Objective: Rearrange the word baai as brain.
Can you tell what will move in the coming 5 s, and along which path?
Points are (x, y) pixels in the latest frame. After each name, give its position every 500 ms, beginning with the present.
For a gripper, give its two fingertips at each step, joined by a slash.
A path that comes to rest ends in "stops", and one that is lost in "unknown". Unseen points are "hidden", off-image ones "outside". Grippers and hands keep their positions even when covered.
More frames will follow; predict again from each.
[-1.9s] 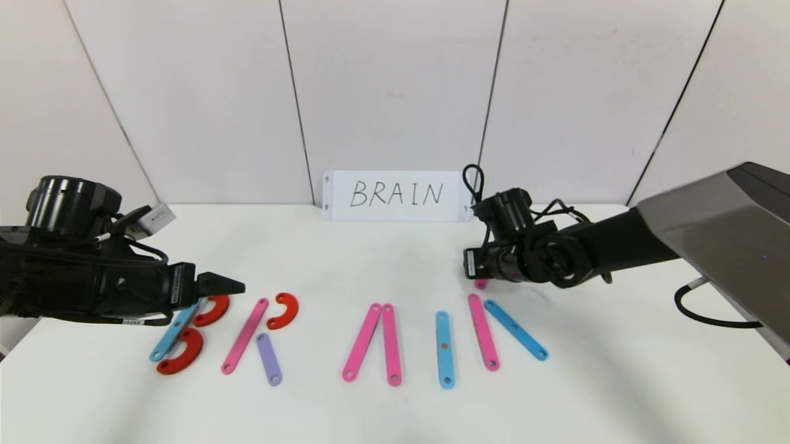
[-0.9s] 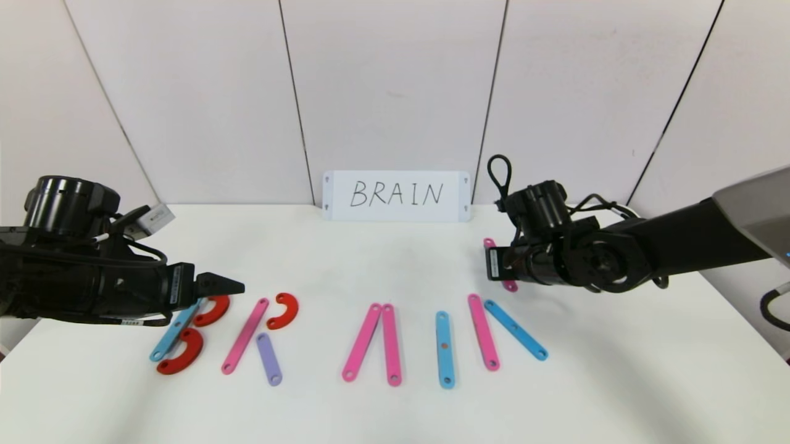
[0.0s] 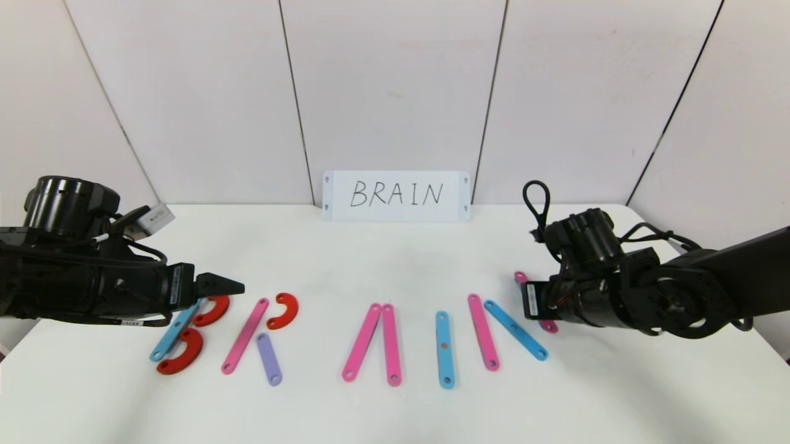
long pink stick: (536, 302) (539, 311) (543, 320) stops
robot's left gripper: (190, 301)/(238, 289) (190, 301)/(238, 289) (189, 300)/(237, 289) (189, 300)/(237, 289) (190, 300)/(238, 289) (189, 300)/(237, 289) (181, 298)/(230, 292) (151, 294)/(203, 298) (73, 339)/(131, 368) outside outside
robot's right gripper: (535, 299)/(543, 299) (540, 314)/(548, 314) (541, 317)/(550, 317) (541, 317)/(550, 317) (537, 318)/(555, 318) (523, 308)/(578, 310) (531, 307)/(591, 308) (575, 307)/(643, 309) (679, 330)/(754, 332) outside outside

